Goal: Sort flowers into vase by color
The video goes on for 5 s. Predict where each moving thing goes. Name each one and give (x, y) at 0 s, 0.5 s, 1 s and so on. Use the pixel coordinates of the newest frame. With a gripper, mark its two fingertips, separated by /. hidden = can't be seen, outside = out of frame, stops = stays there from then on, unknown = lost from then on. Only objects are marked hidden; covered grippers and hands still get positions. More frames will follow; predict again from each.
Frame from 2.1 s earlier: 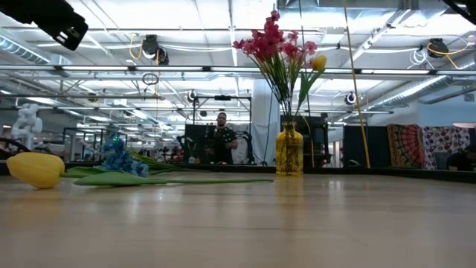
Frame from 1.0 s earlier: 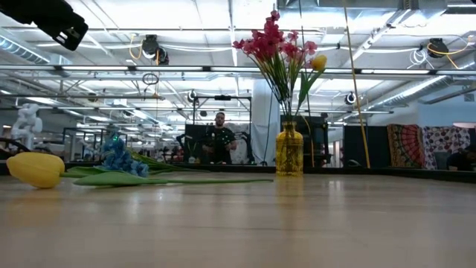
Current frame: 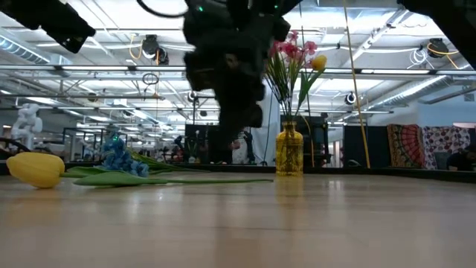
yellow tulip: (112, 176) (112, 176) (112, 176) (112, 176) (170, 176) (228, 154) (288, 98) (308, 69) (299, 58) (292, 50) (289, 55)
robot's left gripper: (93, 32)/(84, 25) (108, 71)/(106, 68) (113, 83)/(113, 80) (113, 85)/(114, 81) (116, 86)/(118, 82) (117, 87)/(118, 83) (117, 86)/(118, 84) (131, 73)/(132, 69) (137, 73)/(139, 69) stops
robot's right gripper: (219, 143)/(219, 143) (262, 130)/(262, 130) (186, 106)/(186, 108) (163, 164)/(163, 165) (187, 196)/(187, 195) (267, 151)/(267, 151) (307, 104)/(307, 104) (313, 37)/(313, 37) (308, 39)/(308, 39) (289, 54)/(289, 54) (288, 57)/(288, 57)

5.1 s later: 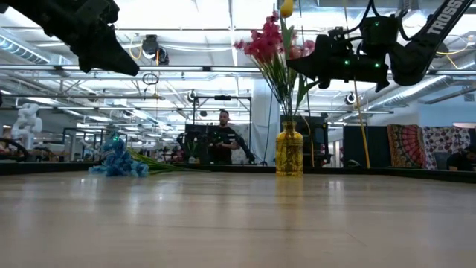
yellow tulip: (288, 57) (283, 72) (284, 83) (286, 86) stops
blue flower bunch: (132, 162) (132, 162) (132, 162) (132, 162) (132, 162) (132, 162) (132, 162) (132, 162) (134, 162) (139, 159) (195, 157)
robot's left gripper: (137, 72)/(139, 69) (137, 72)/(139, 69) (138, 72)/(139, 69) (137, 72)/(139, 69) (142, 75)/(144, 71) (175, 85)/(180, 82) (194, 108)/(202, 106) (177, 142)/(190, 141) (162, 169)/(172, 171) (164, 168)/(164, 169) (217, 165)/(215, 166)
robot's right gripper: (286, 62)/(286, 62) (283, 80)/(283, 80) (284, 99)/(284, 99) (290, 100)/(290, 102) (303, 60)/(304, 65) (314, 32)/(314, 39) (315, 51)/(315, 58) (316, 58)/(316, 66) stops

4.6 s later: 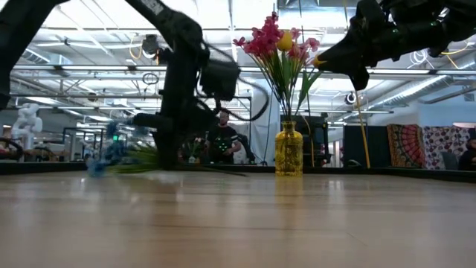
blue flower bunch: (140, 159) (204, 157) (216, 162) (216, 162) (216, 162) (216, 162) (217, 163) (225, 164) (266, 83) (260, 6) hidden
robot's left gripper: (166, 168)/(165, 169) (227, 162)/(224, 163) (233, 143)/(225, 149) (196, 119)/(193, 120) (161, 82)/(159, 79) (133, 73)/(130, 68) (128, 74)/(124, 69) (129, 73)/(125, 69) (133, 61)/(125, 52) (116, 73)/(106, 63) (110, 55)/(101, 48)
robot's right gripper: (317, 59)/(317, 67) (318, 58)/(318, 67) (318, 70)/(318, 77) (285, 88)/(285, 88) (250, 122)/(251, 123) (224, 151)/(239, 157) (235, 191)/(250, 191) (267, 197)/(268, 197) (318, 108)/(318, 108) outside outside

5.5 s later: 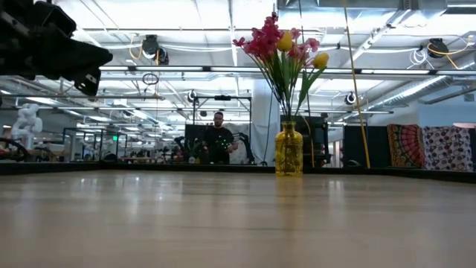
robot's right gripper: outside outside outside outside outside outside outside outside outside/(123, 15) (265, 95)/(262, 91) (321, 154)/(318, 152)

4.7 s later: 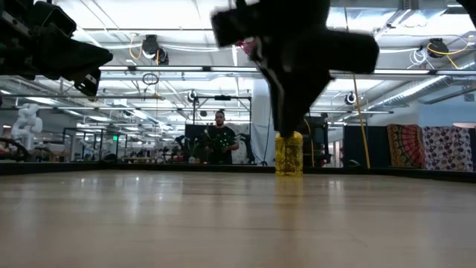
robot's right gripper: (285, 127)/(279, 122) (305, 123)/(305, 124) (359, 103)/(359, 103) (358, 61)/(358, 61) (376, 56)/(376, 56) (376, 80)/(376, 80) (379, 72)/(379, 72) (378, 85)/(378, 85) (377, 86)/(377, 86) (381, 72)/(381, 72) (383, 61)/(383, 61)

